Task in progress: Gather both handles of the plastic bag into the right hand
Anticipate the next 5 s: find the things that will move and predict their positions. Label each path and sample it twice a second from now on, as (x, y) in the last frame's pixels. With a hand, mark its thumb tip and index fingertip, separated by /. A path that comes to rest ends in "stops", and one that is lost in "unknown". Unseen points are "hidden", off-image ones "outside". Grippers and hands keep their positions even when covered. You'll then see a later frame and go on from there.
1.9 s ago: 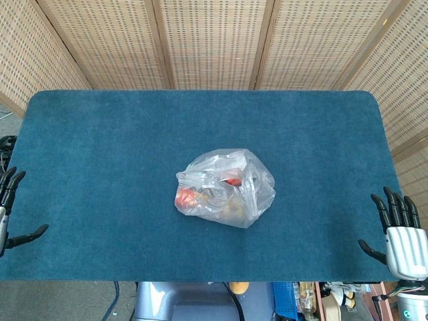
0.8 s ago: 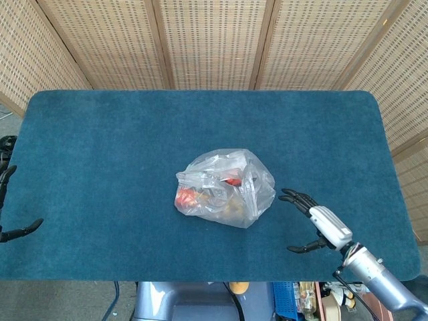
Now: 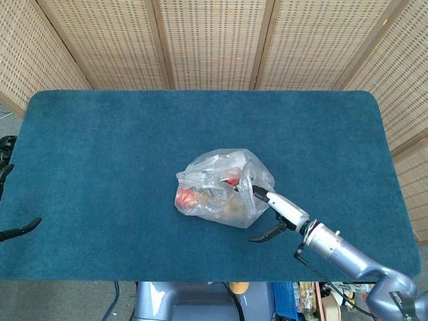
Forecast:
left robot hand: (41, 218)/(13, 165) (39, 216)/(10, 163) (43, 212)/(16, 160) (69, 196)/(60, 145) (118, 191)/(121, 152) (159, 186)/(162, 154) (179, 187)/(183, 158) (189, 185)/(194, 161) (189, 178)/(191, 165) (181, 172)/(184, 164) (178, 169)/(181, 162)
right robot hand: (249, 240)/(235, 189) (227, 231)/(216, 188) (211, 210)/(199, 177) (213, 202)/(201, 172) (221, 197)/(209, 168) (226, 195)/(216, 166) (227, 195)/(217, 166) (227, 195)/(217, 168) (226, 196)/(216, 169) stops

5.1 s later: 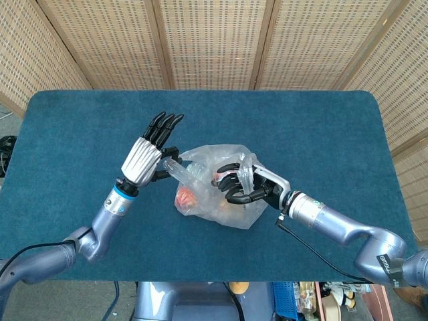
left robot hand: (177, 169)/(181, 162) (182, 165)/(187, 132) (190, 160)/(183, 111) (194, 158)/(186, 105) (196, 159)/(192, 106) (197, 161)/(194, 107) (201, 161)/(202, 108) (204, 160)/(207, 106) (207, 160)/(212, 106) stops
right robot hand: (227, 199)/(217, 171) (228, 199)/(219, 171) (230, 196)/(220, 168) (225, 192)/(215, 164) (216, 186)/(206, 159) (212, 181)/(203, 157) (209, 184)/(202, 161) (204, 186)/(200, 163) (199, 186)/(199, 164) (196, 182)/(199, 163) (198, 178)/(201, 160)

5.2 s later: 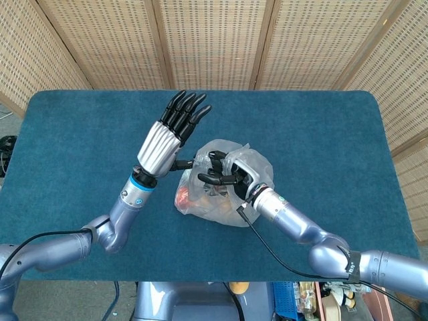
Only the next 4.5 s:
left robot hand: (207, 161)/(211, 107) (207, 158)/(211, 104) (209, 156)/(212, 102) (206, 156)/(211, 102) (196, 159)/(205, 105) (168, 155)/(171, 101) (118, 147)/(108, 92) (76, 157)/(52, 100) (49, 174)/(17, 119) (35, 190)/(4, 138)
right robot hand: (199, 176)/(202, 159) (194, 180)/(193, 165) (192, 185)/(186, 171) (201, 184)/(189, 174) (215, 174)/(194, 174) (217, 171)/(203, 170) (216, 170)/(211, 168) (224, 167)/(218, 165) (229, 165)/(225, 163) (229, 162)/(225, 160)

